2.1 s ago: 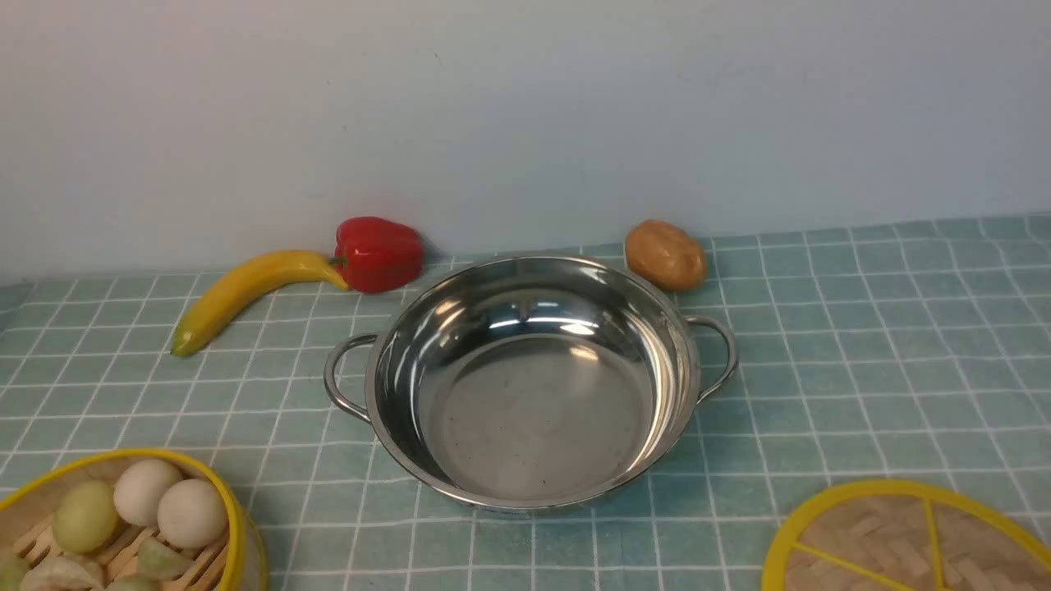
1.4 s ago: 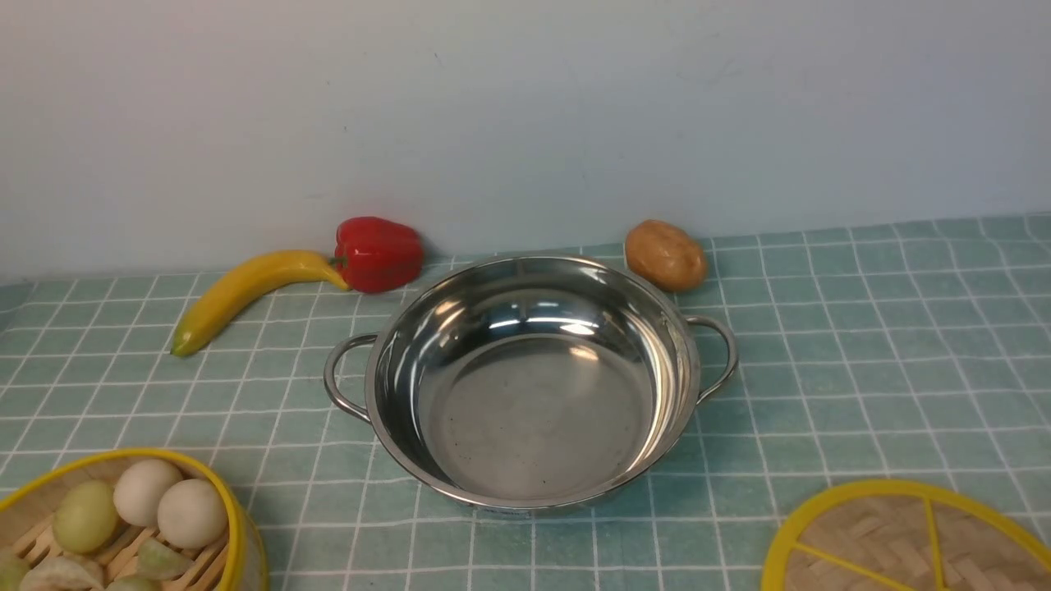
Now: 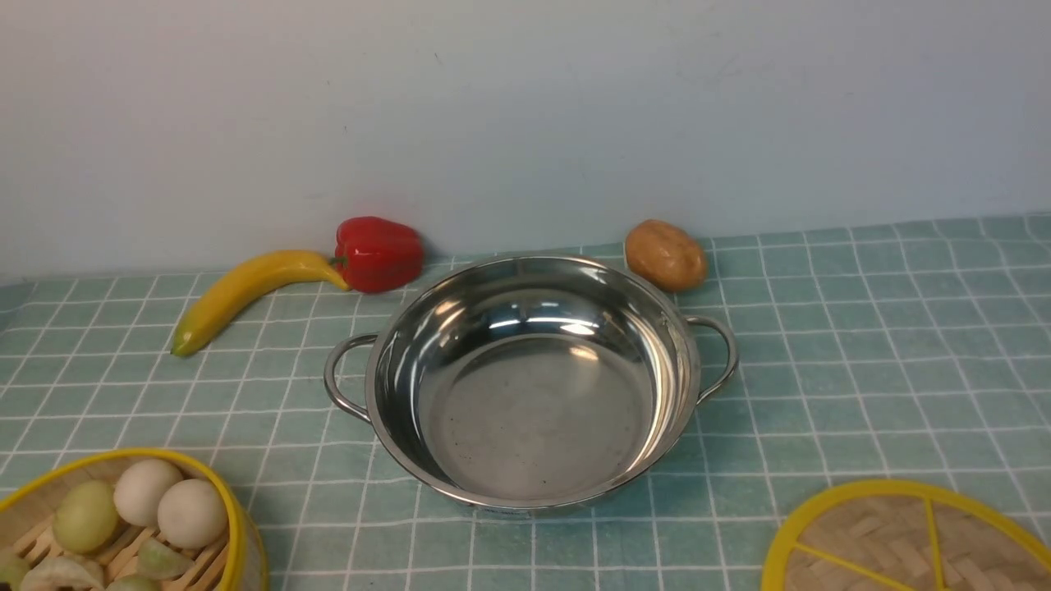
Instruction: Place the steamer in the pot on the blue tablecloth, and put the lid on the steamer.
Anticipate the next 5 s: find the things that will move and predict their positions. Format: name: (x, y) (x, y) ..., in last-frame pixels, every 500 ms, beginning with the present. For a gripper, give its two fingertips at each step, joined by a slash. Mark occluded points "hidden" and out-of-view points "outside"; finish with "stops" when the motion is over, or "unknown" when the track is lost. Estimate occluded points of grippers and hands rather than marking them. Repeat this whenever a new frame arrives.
yellow-rimmed bamboo steamer with buns: (108, 558) (108, 558) (108, 558) (108, 558) (108, 558) (108, 558) (105, 558) (92, 538) (257, 453) (422, 368) (524, 333)
robot's left gripper: outside outside/(22, 532) outside outside outside outside outside outside (260, 369)/(266, 373) (505, 378)/(507, 384) (557, 442)/(558, 448)

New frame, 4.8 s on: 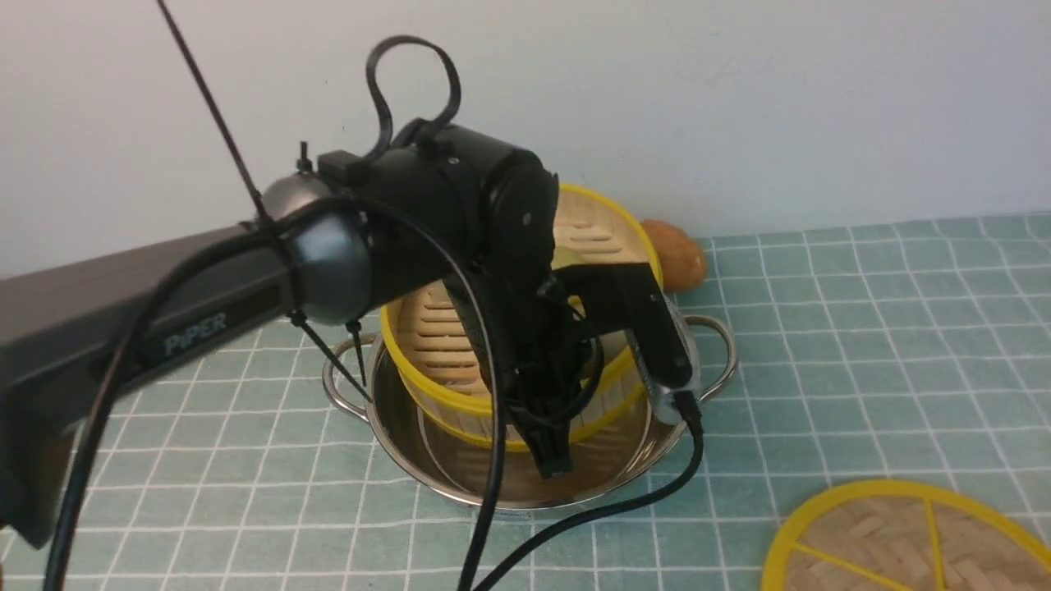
yellow-rimmed bamboo steamer with buns: (521, 317) (529, 358) (534, 383) stops
robot's left gripper: (552, 419)/(554, 426) (562, 460)/(563, 466) (564, 443)/(576, 485) (487, 316)/(516, 376) (390, 146)/(390, 146) (346, 79)/(352, 85) (88, 368)/(102, 372) (65, 575)/(84, 576) outside outside outside

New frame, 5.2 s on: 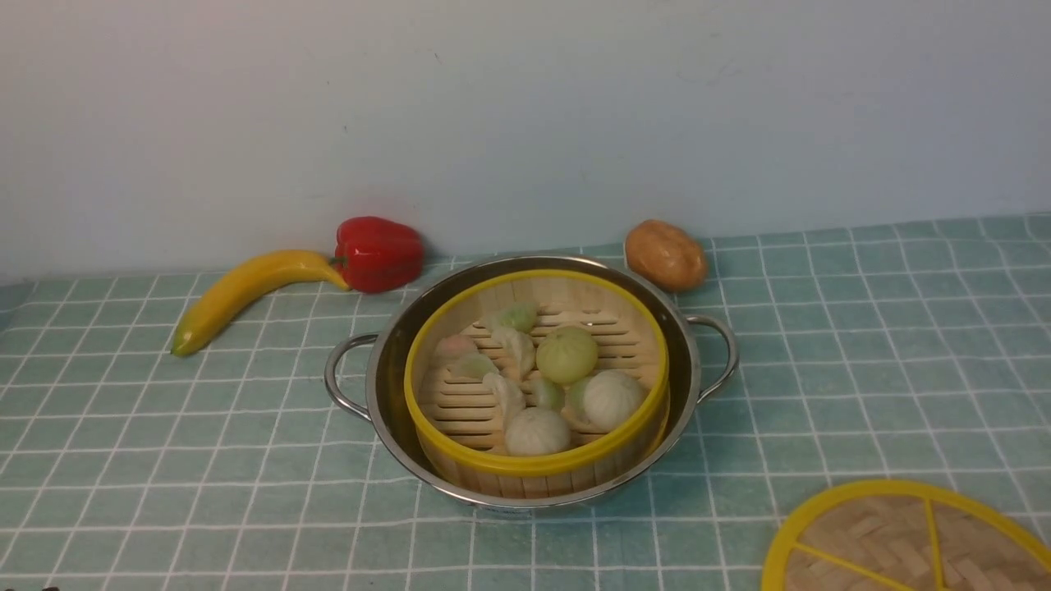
yellow-rimmed woven bamboo lid: (928, 586) (928, 586) (928, 586) (928, 586) (928, 586) (928, 586) (928, 586) (928, 586) (926, 575) (915, 522) (657, 328)
robot's right gripper: outside outside outside outside (983, 579)/(1011, 560) outside/(964, 587) outside/(967, 589) outside outside (939, 529)/(961, 522) (693, 315)/(709, 299)

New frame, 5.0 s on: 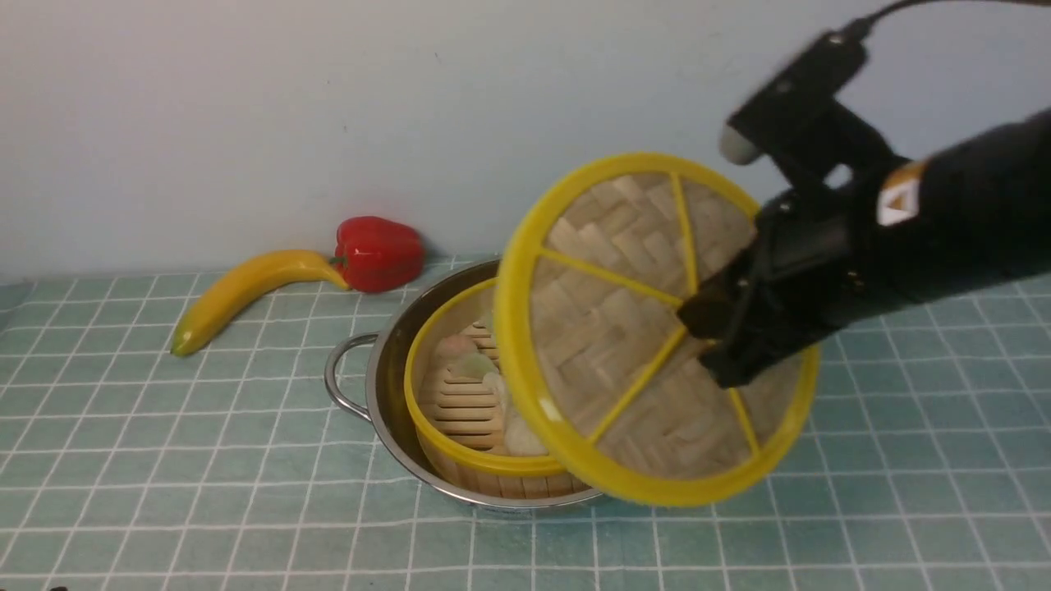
yellow-rimmed woven bamboo lid: (657, 328) (534, 318) (537, 323) (524, 304) (534, 320) (542, 326) (540, 331) (536, 326) (537, 338) (535, 344) (531, 349)
robot's right gripper: (693, 315)/(709, 299) (551, 300)/(563, 284) (549, 301)/(560, 285) (540, 290)/(551, 274) (550, 240)/(562, 223) (558, 319)/(568, 303) (547, 303)/(556, 286) (531, 301)/(540, 284) (534, 280)/(545, 263) (533, 310)/(541, 293) (528, 319)/(536, 302)

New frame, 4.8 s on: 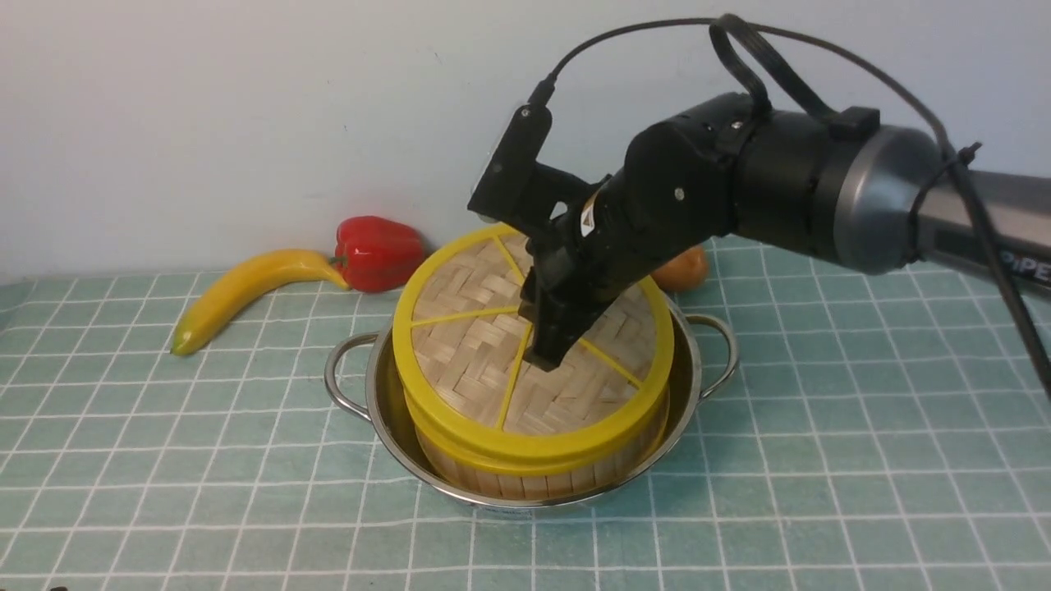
robot's right gripper: (532, 310)/(540, 293) (523, 318)/(531, 301) (523, 325)/(536, 297) (563, 84)/(574, 72) outside (917, 39)/(920, 38) outside outside outside outside outside

